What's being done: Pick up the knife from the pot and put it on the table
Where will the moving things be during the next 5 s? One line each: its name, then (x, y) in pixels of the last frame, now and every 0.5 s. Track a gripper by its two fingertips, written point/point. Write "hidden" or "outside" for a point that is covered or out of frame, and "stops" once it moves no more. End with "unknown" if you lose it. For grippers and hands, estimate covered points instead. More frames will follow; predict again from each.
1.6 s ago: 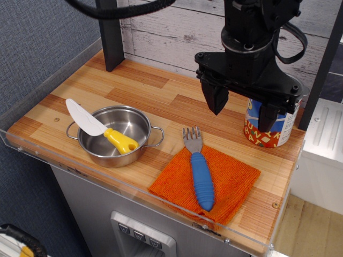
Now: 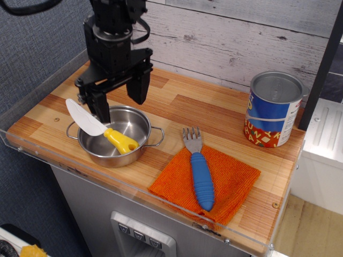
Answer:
toy knife with yellow handle: (101, 128) (101, 128) (101, 128) (101, 128) (98, 124) (97, 105) (108, 74) (120, 61) (116, 66) (117, 85) (117, 87)
black robot gripper: (105, 123)/(139, 104) (103, 135)/(129, 111) (108, 145)/(128, 121) (112, 153)/(129, 134) (115, 147)/(126, 132) (112, 127)/(125, 113) (113, 94)/(131, 85) (108, 73)/(130, 75) (98, 78)/(114, 87) (99, 93)/(114, 102) (99, 93)/(117, 103)

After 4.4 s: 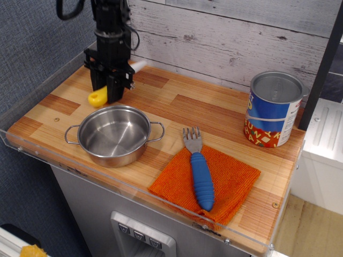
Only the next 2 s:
black robot gripper: (99, 93)/(114, 102) (99, 93)/(116, 103) (95, 90)/(120, 102) (94, 56)/(121, 66) (122, 32)/(153, 44)

